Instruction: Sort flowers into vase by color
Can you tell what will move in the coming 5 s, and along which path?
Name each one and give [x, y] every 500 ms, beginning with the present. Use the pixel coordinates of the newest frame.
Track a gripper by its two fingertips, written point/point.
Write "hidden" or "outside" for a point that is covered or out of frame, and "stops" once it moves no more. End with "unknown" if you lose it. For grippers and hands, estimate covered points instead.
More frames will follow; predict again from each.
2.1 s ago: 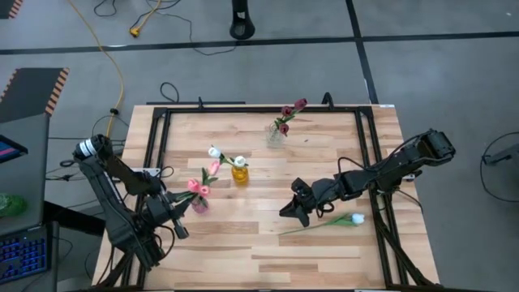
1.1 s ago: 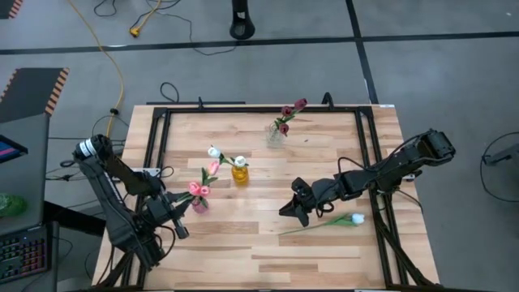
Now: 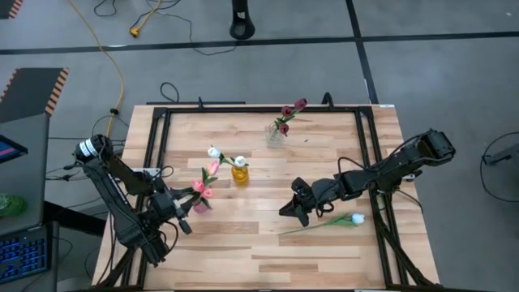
robot's left gripper: [198, 188]/[201, 192] [195, 188]/[201, 197] [193, 195]/[198, 205] [189, 202]/[193, 213] [192, 202]/[196, 212] [206, 186]/[210, 198] [222, 166]/[221, 180] [181, 149]/[182, 160] [174, 146]/[175, 155] [179, 151]/[179, 161] [190, 159]/[191, 168]
robot's right gripper: [279, 214]/[280, 212] [279, 214]/[280, 212] [281, 218]/[281, 216] [284, 226]/[285, 224] [285, 228]/[285, 226] [285, 227]/[285, 225] [284, 227]/[285, 225] [283, 224]/[284, 222] stops

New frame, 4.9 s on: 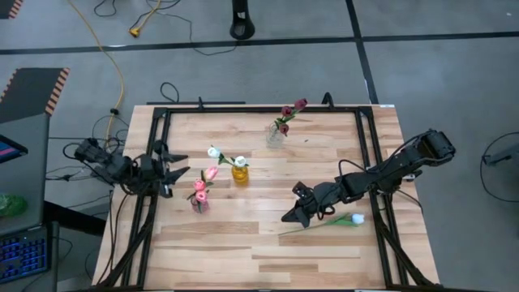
robot's left gripper: [188, 157]/[190, 166] [193, 156]/[195, 165] [194, 150]/[197, 159] [201, 157]/[203, 166] [203, 166]/[203, 175] stops
robot's right gripper: [282, 221]/[282, 219] [281, 220]/[282, 218] [282, 221]/[283, 220] [288, 236]/[290, 236] [294, 246]/[297, 247] [302, 252]/[305, 254] [312, 232]/[315, 234] [334, 220]/[337, 222] [331, 222]/[335, 223] [335, 227]/[339, 229] [337, 222]/[341, 225]

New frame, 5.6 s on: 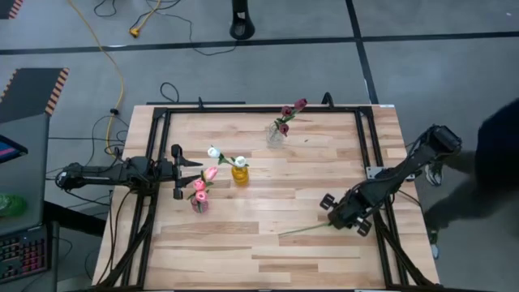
white tulip: [333, 223] [333, 223] [333, 223] [333, 223] [332, 222] [331, 221] [322, 217] [305, 192] [292, 160] [286, 146] [278, 141]
robot's right gripper: [334, 221]/[338, 224] [332, 222]/[335, 225] [330, 218]/[338, 226] [332, 216]/[341, 225] [330, 215]/[339, 225] [329, 214]/[333, 219] [322, 215]/[323, 215] [307, 189]/[308, 189] [290, 157]/[291, 157] [283, 145]/[284, 144] [274, 139]/[276, 138]

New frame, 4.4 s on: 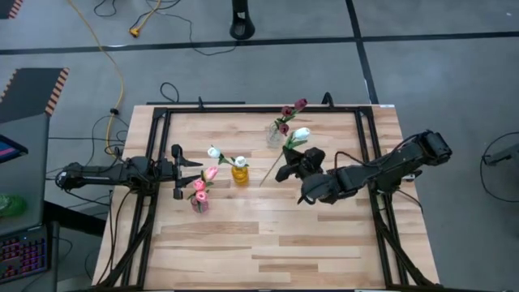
white tulip: [288, 147] [281, 143] [270, 135] [263, 136] [257, 137] [255, 138] [253, 139] [253, 139] [252, 140] [252, 143] [254, 149]
robot's right gripper: [284, 146]/[285, 146] [277, 141]/[278, 140] [266, 133]/[267, 131] [256, 133]/[257, 132] [250, 134]/[251, 133] [249, 139]/[250, 138] [248, 140]/[248, 138] [248, 141]/[248, 139] [247, 144]/[247, 142] [246, 144]/[248, 141] [245, 146]/[249, 138]

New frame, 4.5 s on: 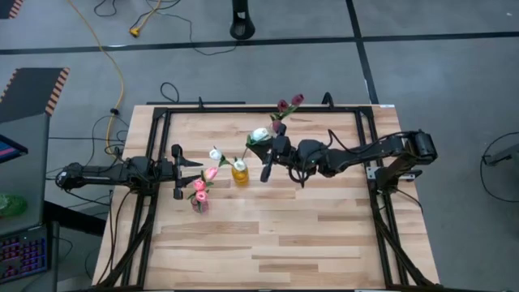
white tulip: [252, 143] [254, 149] [256, 155] stops
robot's right gripper: [246, 144]/[248, 141] [245, 146]/[249, 138] [246, 145]/[250, 136] [257, 140]/[261, 130] [282, 143]/[283, 138] [304, 144]/[305, 142] [318, 146]/[319, 145] [324, 148]/[324, 148] [330, 148]/[330, 147] [326, 153]/[327, 152] [324, 155]/[325, 153]

